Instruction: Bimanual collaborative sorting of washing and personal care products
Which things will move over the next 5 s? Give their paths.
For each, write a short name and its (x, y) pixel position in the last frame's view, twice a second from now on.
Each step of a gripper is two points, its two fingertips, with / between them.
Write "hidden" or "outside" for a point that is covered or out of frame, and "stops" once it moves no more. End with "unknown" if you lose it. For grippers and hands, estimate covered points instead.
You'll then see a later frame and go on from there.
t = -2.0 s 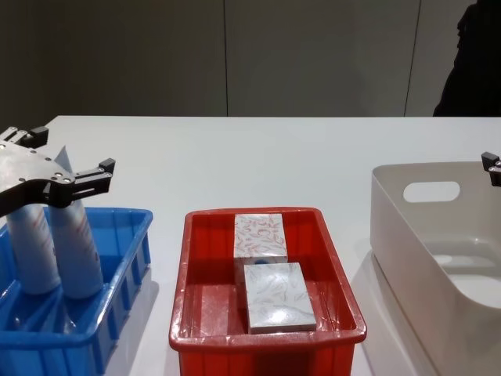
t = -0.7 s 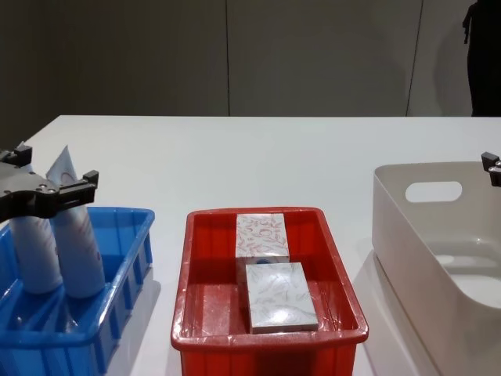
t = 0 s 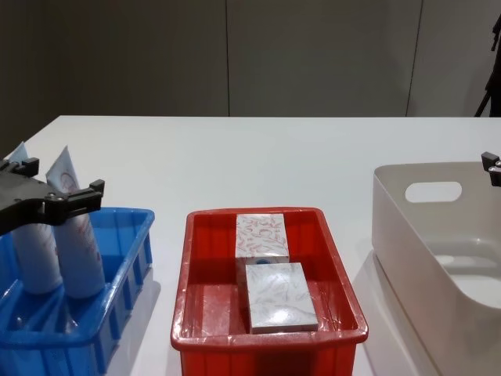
blue and white facial cleanser tube: (77, 229) (77, 229) (76, 229) (74, 229) (75, 229) (75, 229) (76, 228) (77, 226) (78, 223) (77, 211) (72, 186)
left gripper: (33, 165)/(99, 186) (38, 168)/(103, 190) (49, 171)/(114, 192) (46, 177)/(110, 198) (43, 181)/(105, 201) (45, 182)/(105, 202) (53, 185)/(98, 199) (61, 188)/(92, 198) (69, 192)/(86, 198) (72, 183)/(81, 188) (66, 159)/(76, 163)

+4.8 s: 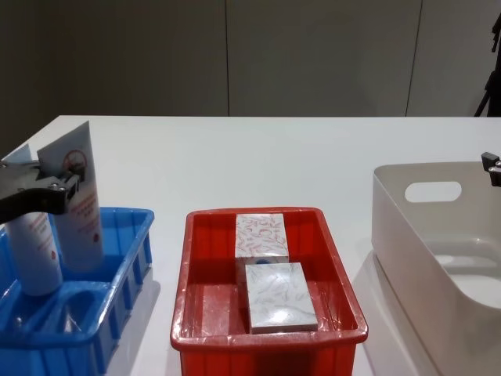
blue and white facial cleanser tube: (75, 196) (67, 172) (54, 162) (59, 154) (99, 150) (142, 150) (186, 150) (228, 146) (258, 152) (290, 160) (312, 158)
left gripper: (69, 168)/(79, 172) (62, 145)/(72, 150) (49, 137)/(59, 142) (56, 129)/(66, 133) (92, 126)/(101, 130) (136, 125)/(145, 130) (180, 125)/(189, 130) (226, 120)/(234, 125) (257, 125)/(264, 131) (289, 130)/(296, 136) (312, 128)/(319, 134)

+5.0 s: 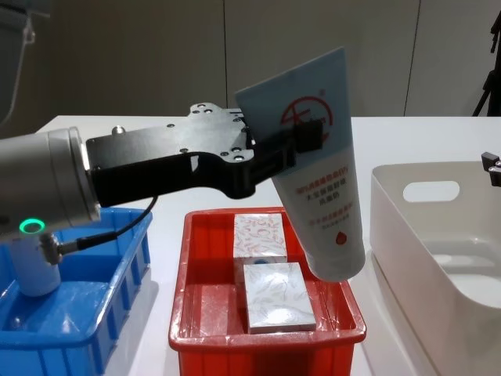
right gripper: (486, 160)/(499, 133) (486, 160)/(499, 133) (486, 160)/(499, 133) (486, 161)/(499, 133) (484, 167)/(499, 136) (466, 180)/(499, 137) (451, 188)/(495, 136) (442, 188)/(479, 133) (430, 198)/(458, 140) (408, 212)/(431, 149) (386, 221)/(405, 156)

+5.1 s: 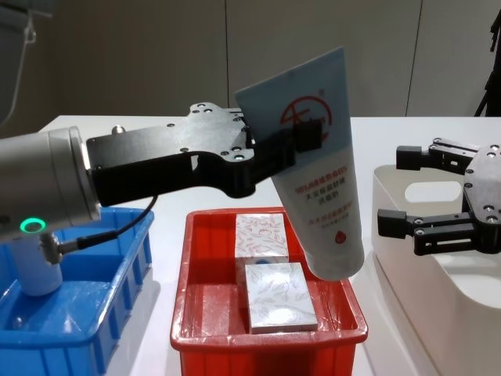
left gripper: (312, 128)/(318, 134) (312, 128)/(318, 134) (312, 128)/(318, 134) (312, 128)/(318, 134) (312, 128)/(318, 134) (312, 128)/(318, 134) (312, 128)/(318, 134) (312, 128)/(318, 134) (312, 128)/(318, 134) (309, 127)/(320, 135) (299, 117)/(330, 143)
right gripper: (382, 222)/(400, 157) (363, 226)/(381, 161) (343, 230)/(360, 164) (324, 236)/(342, 170) (310, 239)/(329, 174) (305, 239)/(324, 175) (301, 238)/(320, 177) (302, 232)/(318, 185) (303, 227)/(317, 191) stops

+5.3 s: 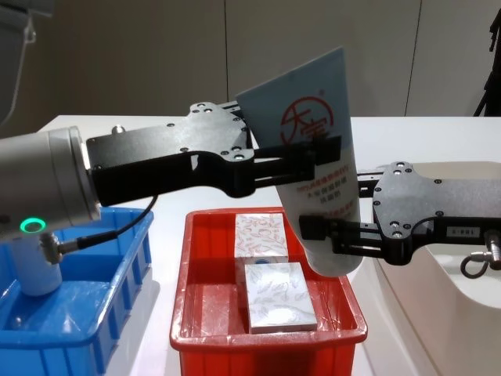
blue and white facial cleanser tube: (311, 157) (311, 159) (321, 155) (359, 136) (403, 113) (436, 98) (462, 88) (467, 92) (465, 100) (457, 109) (448, 121)
right gripper: (303, 227)/(317, 191) (304, 228)/(318, 192) (312, 225)/(327, 190) (346, 203)/(361, 170) (386, 177)/(402, 146) (417, 157)/(435, 129) (441, 142)/(461, 116) (449, 143)/(469, 119) (449, 147)/(469, 124) (443, 153)/(463, 131) (437, 161)/(457, 141)

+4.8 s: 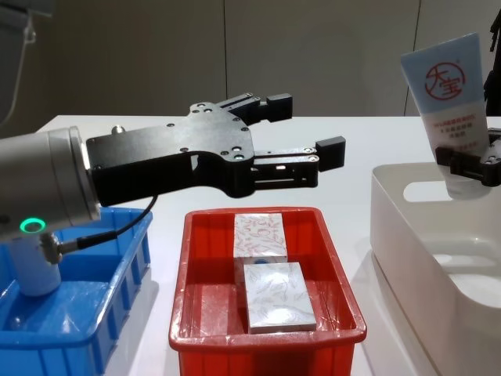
blue and white facial cleanser tube: (452, 114) (443, 130) (437, 144) (433, 157) (428, 168) (423, 177) (422, 180) (413, 199) (412, 201) (410, 206) (410, 210)
right gripper: (439, 156)/(459, 136) (435, 169)/(454, 150) (431, 181)/(450, 162) (427, 193)/(446, 174) (424, 204)/(442, 185) (419, 211)/(437, 191) (416, 212)/(438, 192) (409, 218)/(450, 190) (409, 218)/(451, 190) (412, 207)/(454, 180) (420, 198)/(463, 172)

